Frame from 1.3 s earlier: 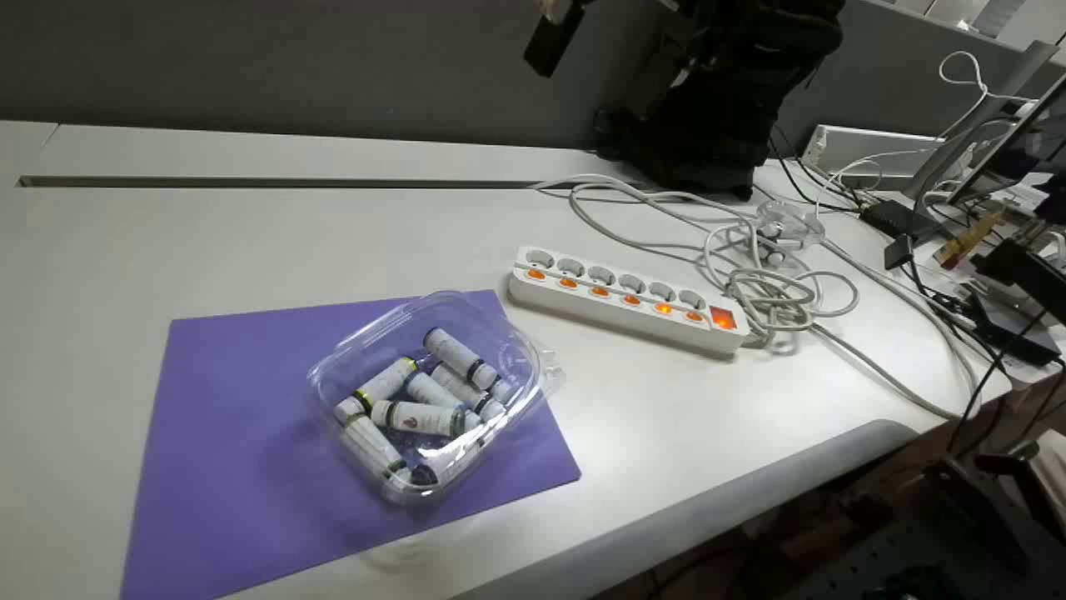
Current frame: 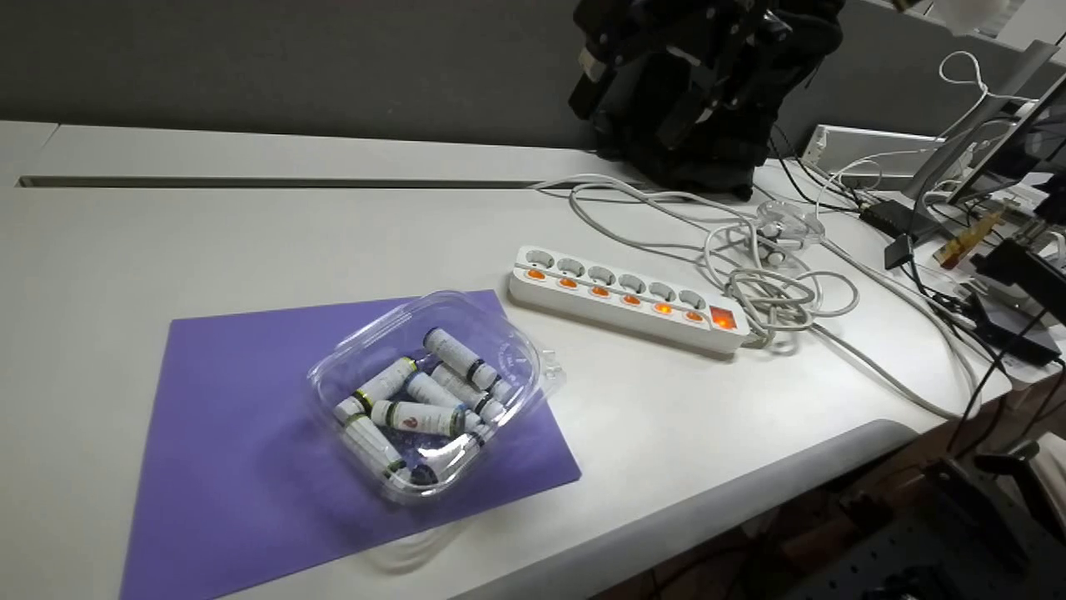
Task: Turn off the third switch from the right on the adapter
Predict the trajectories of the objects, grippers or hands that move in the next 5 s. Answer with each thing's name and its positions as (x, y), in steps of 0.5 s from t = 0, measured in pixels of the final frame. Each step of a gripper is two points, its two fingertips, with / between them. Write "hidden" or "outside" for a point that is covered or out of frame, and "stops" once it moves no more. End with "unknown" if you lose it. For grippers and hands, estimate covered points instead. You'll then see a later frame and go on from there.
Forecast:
black robot gripper: (580, 113)/(666, 145) (626, 200)/(680, 217) (665, 261)/(688, 267) (682, 280)/(689, 283) (688, 291)/(695, 295) (697, 305)/(702, 308) (685, 303)/(691, 306) (673, 301)/(680, 304) (668, 304)/(674, 307) stops

